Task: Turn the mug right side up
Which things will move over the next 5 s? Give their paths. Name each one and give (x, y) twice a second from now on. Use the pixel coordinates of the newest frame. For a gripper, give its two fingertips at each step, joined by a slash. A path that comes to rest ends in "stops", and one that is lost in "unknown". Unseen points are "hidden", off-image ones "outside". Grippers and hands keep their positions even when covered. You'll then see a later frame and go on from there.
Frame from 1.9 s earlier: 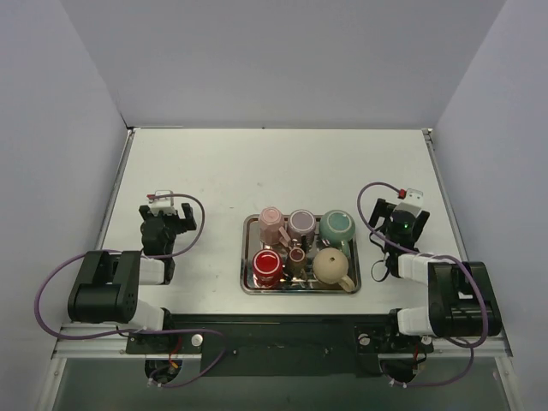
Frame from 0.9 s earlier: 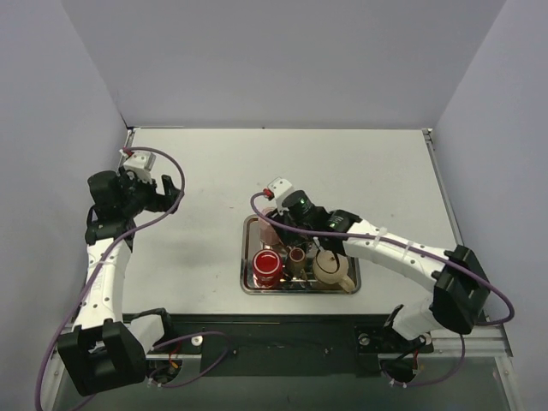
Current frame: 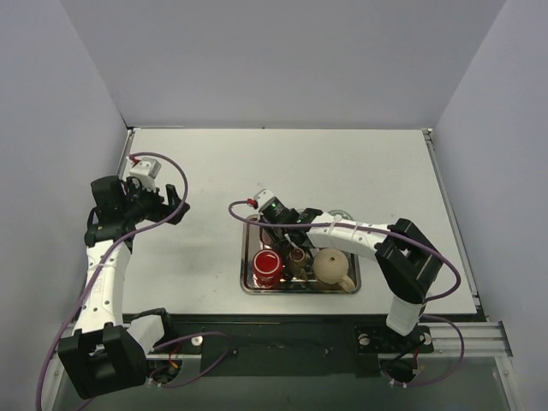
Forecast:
pink mug: (272, 226) (257, 203) (243, 173) (224, 168) (189, 188) (181, 197) (184, 203) (196, 211) (203, 214) (203, 215) (196, 203)
robot's left gripper: (164, 199)/(189, 205) (177, 188)/(195, 191) (211, 175)/(218, 174) (223, 170)/(223, 170) (192, 178)/(194, 178) (189, 205)/(191, 206) (185, 194)/(195, 202) (179, 180)/(192, 190) (211, 182)/(230, 201) (206, 197)/(211, 203) (191, 179)/(191, 179)
robot's right gripper: (279, 237)/(283, 234) (273, 224)/(274, 223) (251, 182)/(253, 181) (234, 185)/(236, 185) (261, 211)/(282, 201) (279, 266)/(284, 252) (284, 277)/(288, 264) (278, 279)/(282, 267) stops

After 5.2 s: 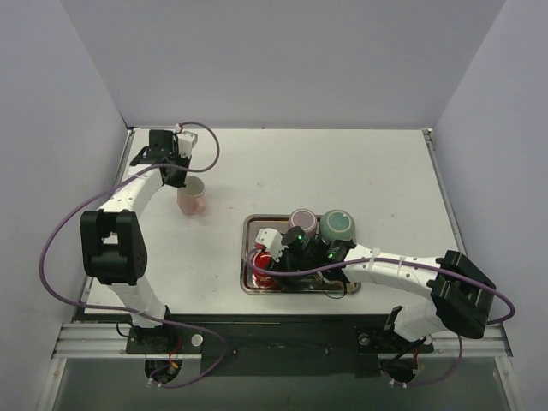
red mug: (265, 267) (265, 267) (265, 267) (265, 250) (262, 191) (244, 171) (216, 197) (189, 223) (181, 229) stops
robot's left gripper: (182, 181)/(182, 182) (171, 184)/(188, 187) (160, 162)/(182, 166) (180, 179)/(197, 183) (223, 180)/(229, 187) (233, 181)/(233, 181) (216, 188)/(216, 188) (191, 230)/(192, 230) (185, 233)/(190, 237) (184, 211)/(196, 221) (191, 203)/(204, 212)
robot's right gripper: (276, 279)/(283, 263) (276, 277)/(283, 263) (281, 281)/(284, 273) (278, 269)/(279, 267) (262, 202)/(263, 201) (244, 196)/(246, 195) (248, 211)/(265, 203) (297, 220)/(315, 214) (292, 253)/(305, 242) (296, 270)/(305, 265) (296, 267)/(297, 267)

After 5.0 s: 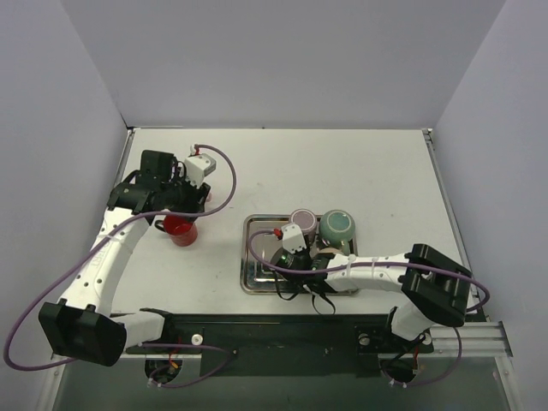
small brown mug: hidden (273, 230) (254, 193) (242, 181) (222, 194) (212, 219) stops
mauve mug: (301, 226) (301, 226) (301, 226) (301, 226) (301, 226) (301, 226) (301, 226) (292, 203) (276, 186) (261, 173) (249, 158)
robot's left gripper: (192, 203)/(205, 213) (220, 187)/(228, 193) (242, 192)/(243, 196) (243, 187)/(243, 187) (226, 200)/(226, 201) (213, 231)/(214, 232) (213, 225)/(219, 231) (213, 202)/(223, 209) (239, 187)/(247, 197) (252, 191)/(252, 193) (256, 166)/(259, 167)
robot's right gripper: (296, 267)/(296, 267) (279, 231)/(279, 231) (249, 211)/(249, 210) (238, 203)/(246, 199) (256, 236)/(279, 227) (300, 233)/(313, 228) (302, 242)/(311, 239) (302, 239)/(304, 239) (283, 201)/(284, 200) (256, 201)/(257, 201) (264, 208)/(290, 203)

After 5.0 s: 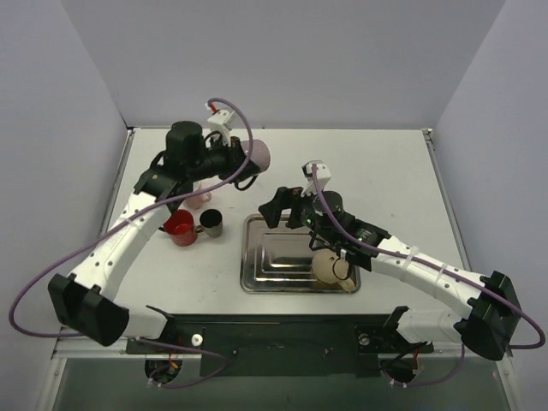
mauve mug: (250, 158) (237, 176) (234, 187) stops
round beige mug: (331, 267) (331, 267) (331, 267) (331, 267) (325, 267) (312, 264) (295, 205) (275, 191) (259, 187) (216, 200) (179, 258)
robot's left gripper: (256, 167)/(259, 168) (241, 191)/(244, 193) (238, 190)/(244, 195) (235, 179)/(252, 193) (224, 181)/(242, 196) (222, 182)/(240, 197) (241, 192)/(250, 207) (253, 184)/(257, 195) (264, 200)/(264, 200) (229, 215)/(231, 216) (188, 276)/(191, 278)
robot's right gripper: (261, 207)/(286, 202) (317, 223)/(348, 219) (327, 263)/(353, 247) (344, 281)/(358, 256) (344, 284)/(347, 275) (334, 278)/(336, 275) (297, 227)/(300, 225) (273, 221)/(275, 220) (260, 216)/(262, 214) (282, 223)/(309, 213) (334, 234)/(359, 229)

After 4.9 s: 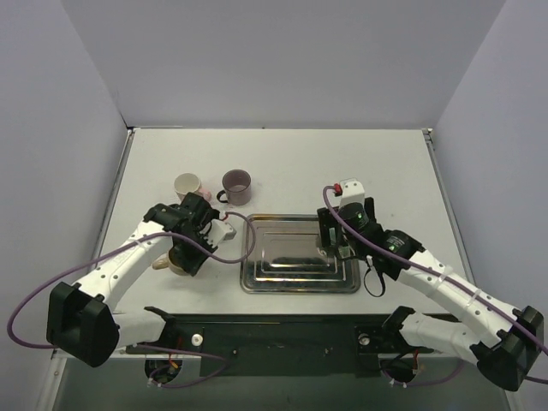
teal green mug: (337, 228) (337, 228) (333, 227) (311, 227) (293, 194) (285, 184) (274, 177) (236, 177) (142, 199) (133, 230) (129, 235)
robot's left gripper: (192, 272)/(194, 274) (189, 274)/(190, 277) (185, 254)/(195, 271) (192, 225)/(204, 243) (244, 201)/(253, 218) (259, 200)/(263, 216) (268, 186)/(267, 194) (249, 174)/(250, 175) (146, 211)/(150, 213) (141, 246)/(144, 247) (138, 240)/(148, 242)
robot's right gripper: (325, 229)/(352, 222) (337, 243)/(359, 240) (335, 249)/(339, 248) (320, 247)/(323, 246) (295, 220)/(298, 219) (287, 213)/(289, 211) (272, 206)/(274, 204) (263, 204)/(283, 194) (302, 219)/(331, 211) (316, 224)/(345, 218) (318, 222)/(347, 217)

